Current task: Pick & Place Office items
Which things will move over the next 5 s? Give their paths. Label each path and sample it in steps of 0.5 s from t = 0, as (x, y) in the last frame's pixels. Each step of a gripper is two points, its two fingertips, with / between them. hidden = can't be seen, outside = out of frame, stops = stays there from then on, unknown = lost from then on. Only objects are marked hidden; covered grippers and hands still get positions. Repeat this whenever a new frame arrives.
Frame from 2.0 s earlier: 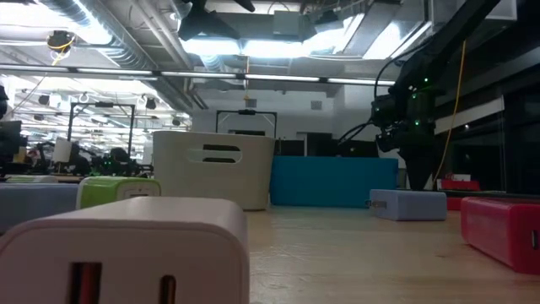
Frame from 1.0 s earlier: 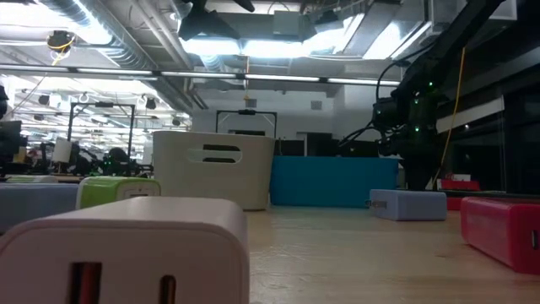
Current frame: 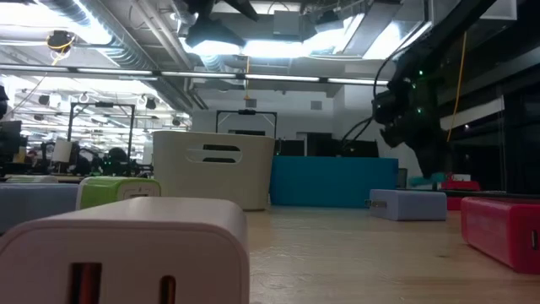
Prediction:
teal highlighter: (427, 179) (391, 155) hidden hidden hidden hidden hidden hidden hidden hidden hidden
left gripper: (245, 45)/(257, 19) (241, 34)/(253, 11) (219, 19)/(221, 2) (208, 27)/(218, 10) (213, 37)/(225, 16) (214, 38)/(225, 17) (214, 38)/(224, 17) (214, 38)/(223, 18) (213, 40)/(222, 21) (212, 42)/(220, 24) (211, 43)/(217, 26)
right gripper: (428, 179)/(440, 176) (402, 138)/(417, 130) (356, 115)/(376, 107) (338, 134)/(346, 130) (319, 165)/(326, 161) (309, 177)/(319, 174) (304, 186)/(315, 184) (297, 189)/(309, 187) (287, 169)/(295, 167) (277, 150)/(281, 147) (298, 137)/(302, 136)

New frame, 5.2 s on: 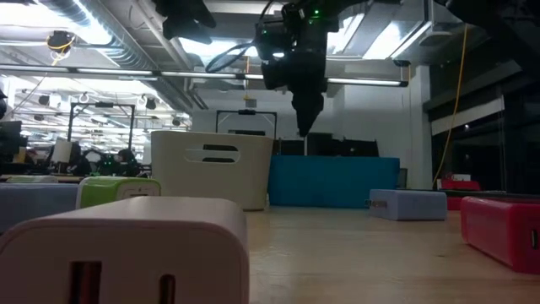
teal highlighter: hidden hidden hidden hidden hidden (278, 115) (257, 116) (230, 117) hidden hidden hidden
right gripper: (301, 138)/(305, 136) (312, 169)/(321, 167) (313, 175)/(323, 173) (311, 174)/(321, 172) (295, 149)/(306, 146) (280, 124)/(290, 120) (252, 114)/(265, 110) (228, 111)/(242, 108) (250, 98)/(261, 95) (272, 85)/(279, 82) (320, 112)/(333, 111)

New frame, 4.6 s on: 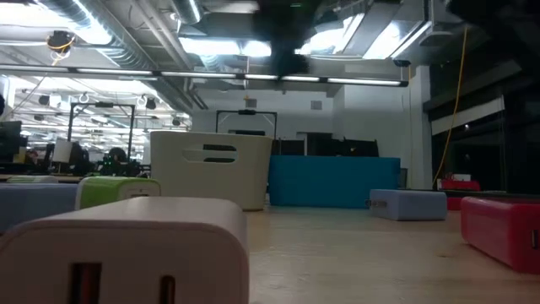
red highlighter: (452, 203) (452, 203) (452, 203) (452, 203) (452, 203) (452, 203) (426, 185) (400, 127) (323, 89) (275, 97) (228, 105)
left gripper: outside outside outside (142, 7)/(136, 0) (142, 13)/(139, 0) (143, 14)/(142, 0) (143, 14)/(142, 0) (144, 15)/(144, 0) (147, 16)/(147, 1) (148, 19)/(150, 5) (150, 22)/(153, 9)
right gripper: (277, 83)/(283, 79) (331, 120)/(346, 119) (385, 156)/(409, 160) (430, 189)/(462, 194) (435, 203)/(471, 207) (442, 205)/(462, 207) (413, 187)/(441, 186) (390, 126)/(408, 129) (315, 81)/(330, 93) (265, 88)/(282, 102) (216, 95)/(235, 112)

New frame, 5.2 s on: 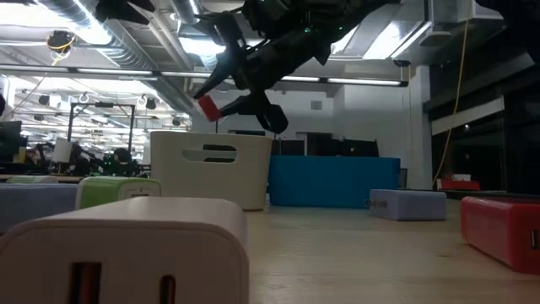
white and pale green charger: (32, 184) (32, 184) (32, 184) (32, 184) (32, 184) (32, 184) (32, 184) (32, 184) (32, 184) (32, 184) (96, 137)
left gripper: (150, 24)/(154, 10) (140, 34)/(143, 20) (129, 44)/(132, 30) (135, 57)/(139, 41) (157, 80)/(167, 61) (92, 119)/(110, 118) (18, 135)/(47, 144) (4, 146)/(41, 149) (10, 185)/(49, 180) (17, 194)/(43, 190) (85, 147)/(105, 141)
right gripper: (196, 98)/(216, 116) (213, 77)/(252, 79) (231, 55)/(287, 42) (241, 42)/(309, 20) outside outside outside outside outside outside outside

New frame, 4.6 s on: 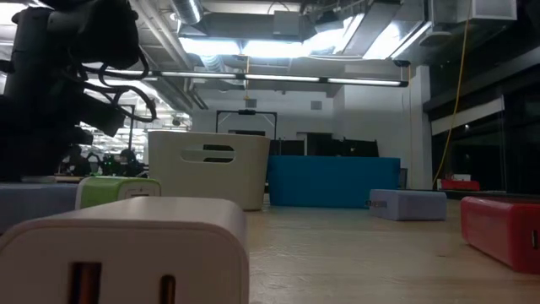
white and pale green charger: (32, 184) (112, 126) (192, 67) (266, 24) (312, 67) (325, 98) hidden hidden hidden hidden hidden
left gripper: (19, 194)/(40, 191) (102, 135)/(121, 129) (186, 77)/(202, 67) (258, 35)/(274, 23) (308, 78)/(322, 67) (323, 109)/(335, 99) (324, 114)/(336, 101) (287, 93)/(305, 88) (222, 56)/(249, 68) (167, 34)/(202, 62) (121, 75)/(170, 107)
right gripper: outside outside outside (375, 2)/(382, 15) (396, 26)/(402, 44) (403, 34)/(409, 54) (401, 31)/(406, 51) (399, 28)/(404, 49) (396, 23)/(400, 44) (394, 16)/(396, 38) (395, 8)/(393, 33)

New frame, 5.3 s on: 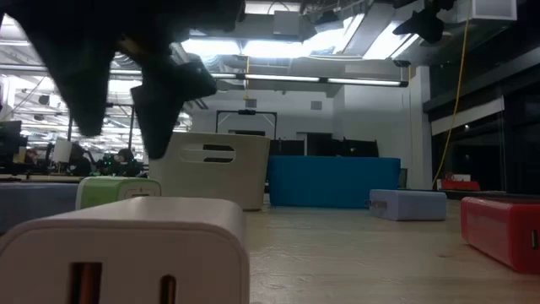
green USB charger: (118, 198) (119, 198) (150, 176) (270, 79) (301, 34) (321, 102) (322, 103) hidden hidden hidden hidden
left gripper: (89, 136)/(155, 159) (78, 223)/(142, 211) (140, 192)/(170, 186) (259, 81)/(281, 75) (297, 46)/(314, 32) (314, 102)/(332, 95) (314, 103)/(334, 95) (320, 103)/(339, 90) (278, 92)/(296, 86) (200, 75)/(217, 88) (148, 79)/(183, 66)
right gripper: (395, 7)/(392, 33) (395, 7)/(392, 33) (392, 5)/(389, 29) (381, 0)/(378, 13) stops

